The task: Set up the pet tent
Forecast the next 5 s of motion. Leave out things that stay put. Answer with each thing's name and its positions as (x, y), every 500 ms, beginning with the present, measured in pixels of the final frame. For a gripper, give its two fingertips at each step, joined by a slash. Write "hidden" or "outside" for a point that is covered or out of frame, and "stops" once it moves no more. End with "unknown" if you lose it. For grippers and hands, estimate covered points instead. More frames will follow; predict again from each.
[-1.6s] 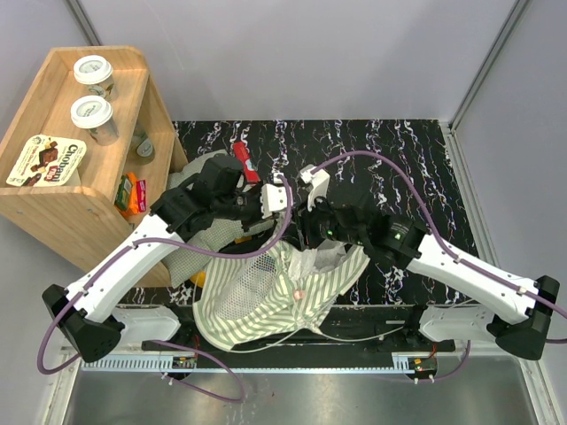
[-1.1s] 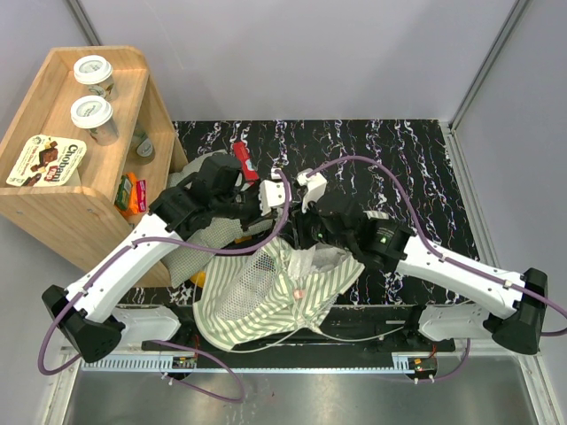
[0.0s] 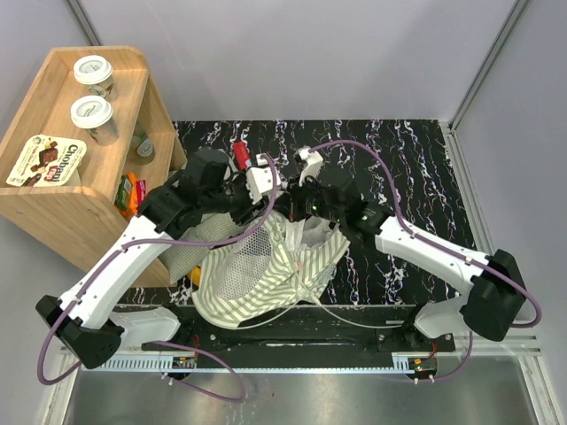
green striped pet tent with white poles: (269, 266) (268, 254) (266, 243) (268, 218) (270, 193) (275, 182) (279, 185) (278, 186) (273, 187) (265, 191) (263, 186)
robot's left gripper: (263, 198)/(268, 211) (250, 186)/(263, 197) (254, 202)/(267, 213) (239, 182)/(253, 193) (220, 161)/(236, 173) (183, 146)/(201, 159) (213, 145)/(228, 160) (227, 148)/(227, 148) (216, 157)/(216, 157) (207, 166)/(207, 166) (208, 178)/(208, 178)
robot's right gripper: (271, 205)/(271, 205) (272, 209)/(272, 209) (273, 211)/(283, 205) (269, 218)/(281, 208) (280, 202)/(280, 202) (298, 180)/(298, 180) (303, 189)/(303, 189) (303, 192)/(303, 192) (307, 192)/(307, 192) (301, 206)/(301, 206) (302, 200)/(302, 200)

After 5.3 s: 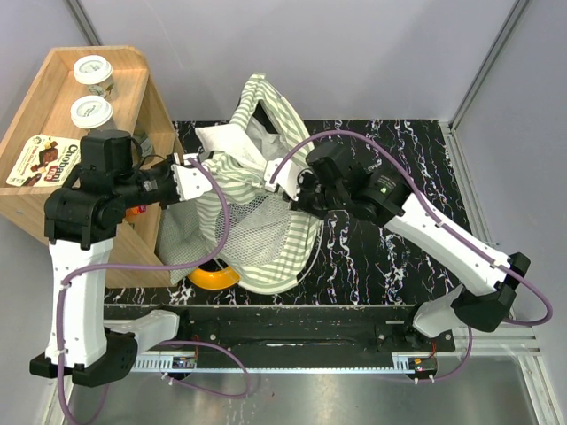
robot's left gripper: (204, 178)/(204, 178) (207, 183)/(207, 183) (194, 170)/(199, 185) (206, 177)/(207, 197) (218, 177)/(218, 185) (218, 172)/(218, 181) (217, 174)/(217, 174) (237, 182)/(237, 182) (202, 162)/(204, 177) (204, 167)/(204, 175) (206, 169)/(206, 176)
robot's right gripper: (297, 204)/(297, 204) (292, 201)/(292, 201) (293, 204)/(293, 204) (293, 208)/(293, 208) (290, 209)/(290, 209) (289, 210)/(289, 210) (288, 210)/(288, 210) (269, 201)/(269, 201) (272, 203)/(272, 203) (277, 204)/(277, 204) (277, 204)/(277, 204)

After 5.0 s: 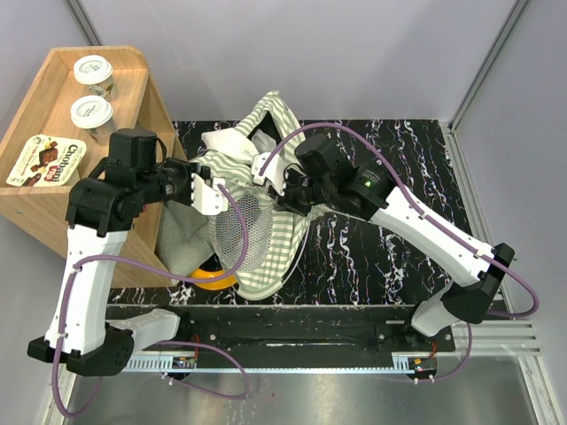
green striped pet tent with white poles: (256, 194) (256, 194) (256, 194) (256, 195) (256, 195) (256, 195) (259, 191) (263, 200) (267, 220) (273, 224) (272, 223)
robot's left gripper: (206, 169)/(206, 176) (203, 166)/(203, 175) (205, 171)/(205, 176) (206, 168)/(205, 174) (205, 169)/(205, 173) (205, 167)/(206, 172) (207, 174)/(207, 174) (214, 178)/(214, 178) (230, 186)/(230, 186) (223, 189)/(223, 189) (219, 186)/(219, 186)
robot's right gripper: (277, 204)/(277, 204) (277, 204)/(277, 204) (277, 204)/(277, 204) (276, 205)/(276, 205) (276, 205)/(276, 205) (276, 205)/(276, 205) (274, 200)/(274, 200) (261, 201)/(261, 201) (264, 206)/(264, 206) (276, 217)/(283, 196) (306, 207)/(318, 177)

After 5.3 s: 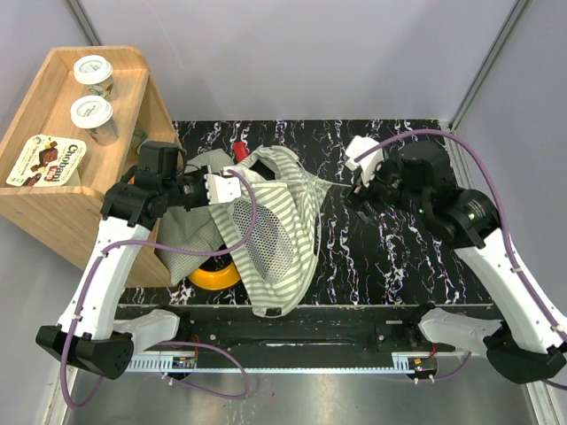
green striped pet tent with white poles: (271, 223) (271, 227) (274, 229) (279, 230) (278, 234) (262, 201) (280, 144) (314, 62) (430, 31) (521, 27) (510, 33)
robot's left gripper: (218, 188)/(218, 188) (218, 190)/(218, 190) (220, 188)/(220, 188) (229, 198)/(229, 198) (234, 205)/(234, 205) (232, 149)/(245, 174) (199, 113)/(226, 144) (218, 138)/(239, 167) (230, 146)/(247, 177) (239, 145)/(257, 180) (264, 175)/(276, 207)
robot's right gripper: (343, 200)/(360, 173) (346, 189)/(352, 177) (344, 184)/(344, 184) (341, 182)/(341, 182) (338, 187)/(338, 187) (335, 179)/(335, 179) (339, 151)/(339, 151) (337, 111)/(337, 111) (378, 38)/(378, 38) (403, 6)/(403, 6) (372, 23)/(372, 23)

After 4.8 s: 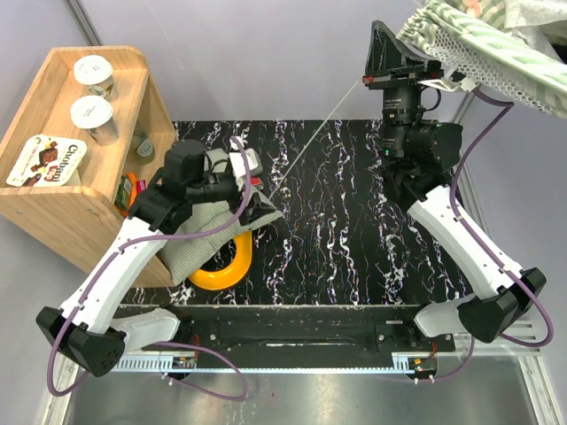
green striped pet tent with white poles: (514, 35) (503, 28) (493, 44) (463, 98) (401, 147) (360, 157) (349, 158) (349, 168) (349, 179) (347, 185) (330, 159)
robot's left gripper: (264, 175)/(276, 207) (270, 194)/(275, 210) (271, 214)/(271, 214) (251, 196)/(251, 196) (251, 187)/(251, 187) (255, 175)/(255, 175) (244, 160)/(244, 160) (246, 162)/(246, 162) (248, 157)/(248, 157) (252, 156)/(252, 156) (235, 135)/(235, 135)
robot's right gripper: (377, 21)/(377, 21) (363, 28)/(363, 28) (334, 60)/(344, 61) (312, 145)/(334, 141) (281, 196)/(297, 190) (251, 236)/(261, 228) (261, 245)/(277, 243) (248, 270)/(260, 260) (238, 317)/(242, 299) (234, 319)/(240, 299) (261, 311)/(270, 291)

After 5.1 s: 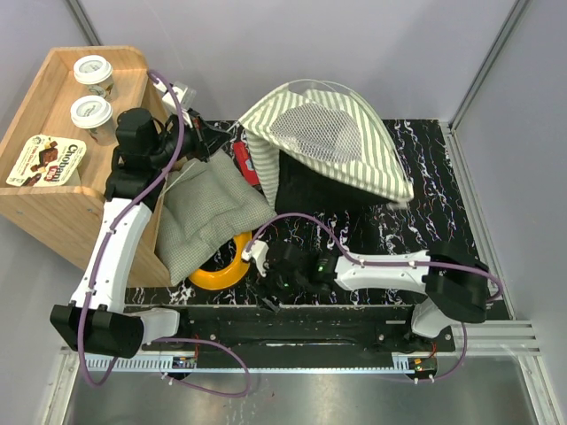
green striped pet tent with white poles: (324, 149) (334, 180) (342, 210) (345, 222) (344, 227) (347, 230) (357, 230) (360, 230) (362, 228) (364, 224) (365, 221)
robot's left gripper: (231, 133)/(231, 133) (236, 145)/(236, 145) (246, 173)/(246, 173) (251, 187)/(251, 187) (253, 186)/(253, 186) (260, 189)/(260, 189) (244, 184)/(250, 201) (228, 205)/(233, 225) (233, 217)/(233, 217) (256, 208)/(256, 208) (265, 206)/(265, 206)
robot's right gripper: (259, 306)/(268, 287) (243, 309)/(240, 282) (286, 162)/(294, 126) (274, 176)/(276, 162) (266, 183)/(266, 183) (257, 190)/(257, 190) (277, 203)/(277, 203) (281, 200)/(281, 200) (281, 197)/(281, 197) (270, 197)/(270, 197) (269, 197)/(269, 197)

